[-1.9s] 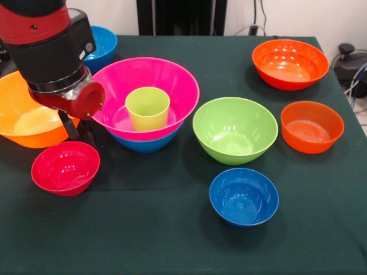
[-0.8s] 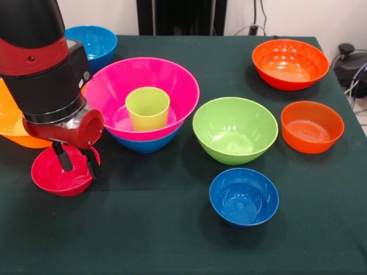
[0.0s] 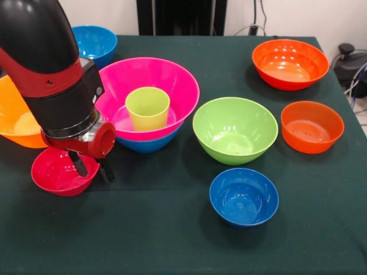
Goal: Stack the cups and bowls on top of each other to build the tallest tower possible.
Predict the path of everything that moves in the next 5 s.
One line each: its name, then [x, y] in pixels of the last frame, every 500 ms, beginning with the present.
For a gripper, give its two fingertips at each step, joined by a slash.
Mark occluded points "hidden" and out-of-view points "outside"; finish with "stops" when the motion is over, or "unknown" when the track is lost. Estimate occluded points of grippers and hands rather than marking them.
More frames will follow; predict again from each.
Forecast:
small red bowl: [65, 168] [65, 168] [61, 167] [58, 167] [58, 167] [59, 166] [59, 164] [42, 168] [39, 164] [21, 144] [10, 113]
gripper: [108, 181]/[88, 175] [102, 178]/[82, 173] [94, 176]/[75, 170] [94, 175]/[75, 170] [96, 176]/[77, 170] [102, 177]/[83, 171] [80, 174]/[79, 174] [67, 174]/[67, 174] [69, 169]/[69, 169] [45, 145]/[45, 145] [41, 114]/[41, 114]

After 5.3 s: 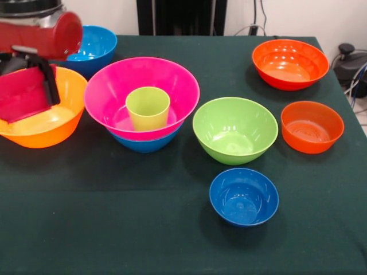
small red bowl: [16, 93] [54, 44] [82, 12] [92, 0] [95, 4] [109, 21] [126, 41] [136, 51] [126, 52] [123, 50] [129, 57]
gripper: [50, 103]/[50, 103] [97, 53]/[97, 53] [137, 1]/[137, 1] [135, 1]/[135, 1] [132, 9]/[132, 9] [140, 26]/[140, 26] [157, 48]/[157, 48] [165, 57]/[165, 57] [152, 58]/[152, 58] [147, 55]/[147, 55] [156, 60]/[156, 60]

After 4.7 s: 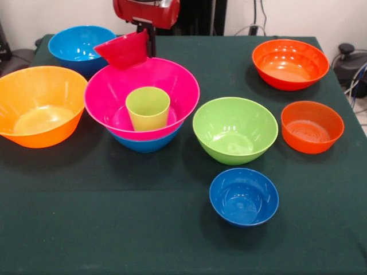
small red bowl: [123, 50] [132, 60] [134, 72] [133, 73] [139, 70] [144, 64] [141, 64] [136, 65] [131, 65] stops
gripper: [150, 56]/[150, 56] [159, 67]/[159, 67] [160, 80]/[160, 80] [158, 81]/[158, 81] [164, 77]/[164, 77] [172, 69]/[172, 69] [169, 71]/[169, 71] [164, 72]/[164, 72] [160, 72]/[160, 72] stops

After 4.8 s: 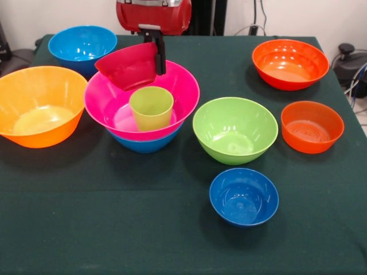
small red bowl: [128, 65] [133, 64] [137, 65] [139, 66] [139, 66] [136, 66] [147, 87] stops
gripper: [158, 73]/[158, 73] [162, 72]/[162, 72] [168, 73]/[168, 73] [170, 73]/[170, 73] [169, 73]/[169, 73] [166, 73]/[166, 73] [178, 75]/[155, 73] [185, 75]/[161, 73] [192, 68]/[168, 66] [198, 36]/[171, 33] [216, 28]/[188, 26]

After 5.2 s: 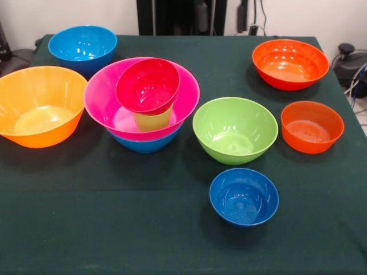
light green bowl: [235, 130] [235, 130] [235, 130] [235, 130] [235, 130] [235, 130] [235, 130] [235, 133] [233, 135] [235, 139] [228, 149]
small blue bowl: [244, 198] [244, 198] [244, 198] [244, 198] [244, 198] [244, 198] [244, 198] [244, 198] [244, 198] [244, 198] [248, 216]
gripper: [242, 30]/[212, 29] [278, 37]/[248, 37] [276, 50]/[249, 49] [269, 64]/[245, 63] [270, 75]/[248, 74] [267, 82]/[246, 82] [269, 86]/[248, 87] [270, 106]/[249, 107] [265, 113]/[246, 115] [265, 112]/[245, 114] [268, 109]/[247, 110]

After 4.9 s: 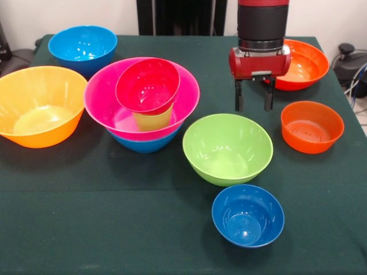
light green bowl: [228, 149] [228, 149] [228, 149] [228, 149] [229, 148] [227, 146] [213, 147] [209, 147] [209, 140] [213, 132] [215, 127]
gripper: [268, 109]/[246, 111] [268, 115]/[246, 116] [266, 120]/[245, 121] [263, 124]/[241, 125] [255, 132]/[234, 133] [250, 140]/[230, 140] [245, 146]/[243, 146] [244, 146]/[243, 146] [247, 137]/[247, 137] [252, 128]/[252, 128] [254, 123]/[254, 123]

